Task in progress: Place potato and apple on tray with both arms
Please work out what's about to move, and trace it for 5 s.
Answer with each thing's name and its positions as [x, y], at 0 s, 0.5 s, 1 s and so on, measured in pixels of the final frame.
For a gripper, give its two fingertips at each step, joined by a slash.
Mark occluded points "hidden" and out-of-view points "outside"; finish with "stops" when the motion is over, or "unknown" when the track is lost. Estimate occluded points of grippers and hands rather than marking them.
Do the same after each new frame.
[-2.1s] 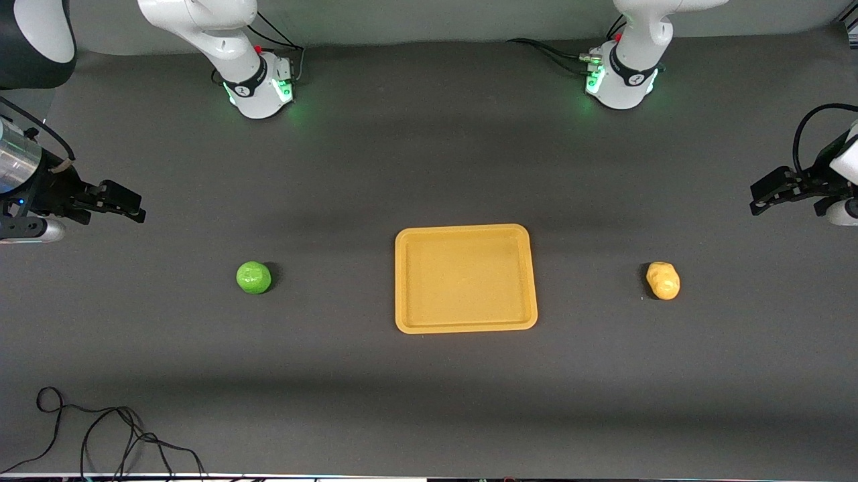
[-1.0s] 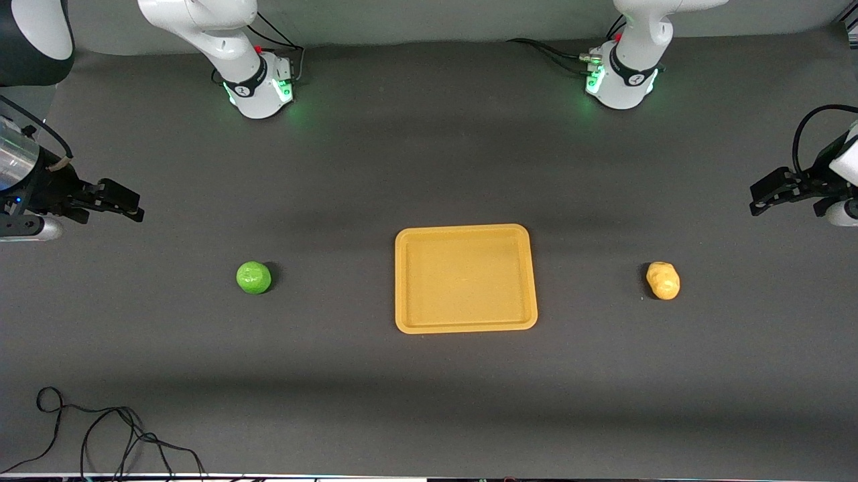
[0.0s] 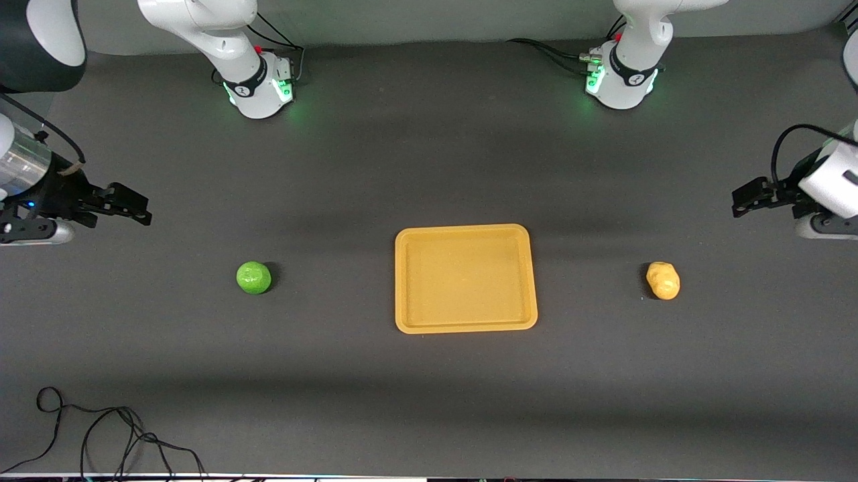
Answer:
yellow potato: [662, 280] [662, 280] [662, 280] [662, 280] [662, 280] [661, 281] [663, 282] [687, 273] [629, 267] [575, 260] hidden
robot's left gripper: [738, 212]/[793, 213] [709, 237]/[759, 239] [679, 276]/[722, 278] [665, 286]/[704, 286] [650, 282]/[686, 281] [647, 283]/[672, 282] [649, 284]/[675, 282] [672, 274]/[703, 274] [617, 268]/[648, 269] [522, 268]/[552, 266] [494, 269]/[519, 266]
robot's right gripper: [97, 223]/[147, 221] [125, 236]/[173, 231] [154, 250]/[198, 247] [184, 266]/[225, 262] [211, 273]/[248, 270] [230, 278]/[265, 274] [232, 278]/[266, 274] [237, 279]/[263, 277] [234, 281]/[262, 278] [251, 277]/[280, 276] [246, 278]/[276, 277]

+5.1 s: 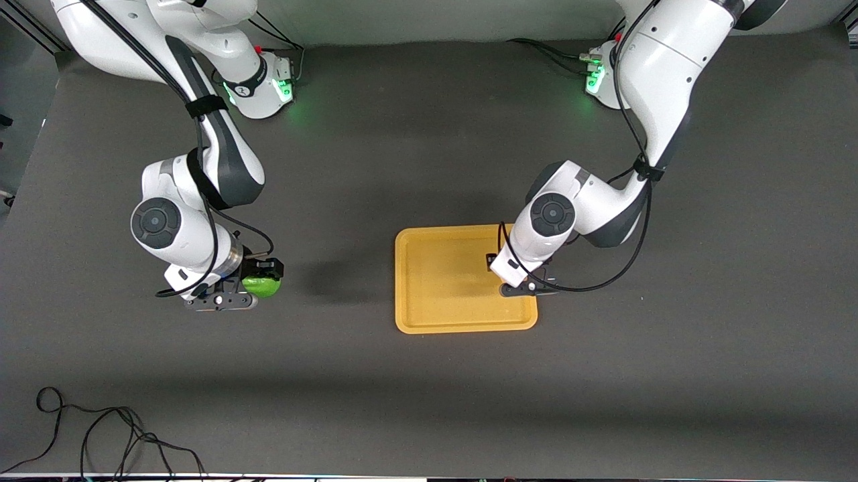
green apple: [261, 278] [289, 275] [322, 277] [354, 279] [393, 275] [442, 268] [458, 270] [455, 272] stops
robot's left gripper: [498, 270]/[524, 267] [504, 273]/[529, 270] [498, 274]/[523, 271] [494, 276]/[529, 271] [506, 283]/[544, 277] [580, 302]/[625, 300] [665, 287]/[717, 289] [707, 263]/[758, 265] [701, 236]/[754, 238] [708, 230]/[763, 231] [720, 207]/[776, 210]
robot's right gripper: [246, 278]/[275, 277] [270, 275]/[300, 273] [326, 281]/[357, 279] [341, 279]/[372, 277] [373, 268]/[404, 268] [440, 268]/[469, 267] [441, 273]/[469, 272] [436, 272]/[463, 271] stops

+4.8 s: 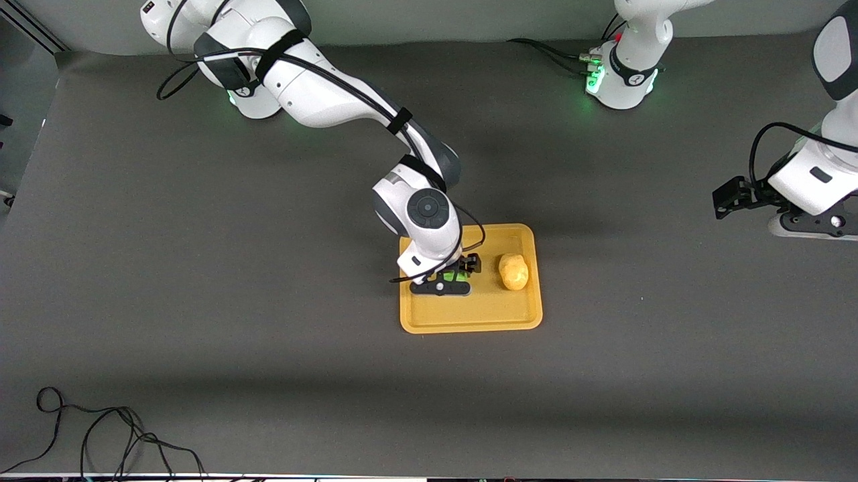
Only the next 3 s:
robot's left gripper: [720, 215]/[776, 217] [733, 192]/[789, 194] [740, 182]/[798, 185] [755, 188]/[812, 190] [760, 191]/[820, 196] stops
robot's right gripper: [431, 274]/[466, 274] [421, 284]/[459, 286] [354, 279]/[397, 286] [230, 259]/[279, 263] [104, 216]/[155, 218] [67, 201]/[118, 201] [65, 204]/[117, 202]

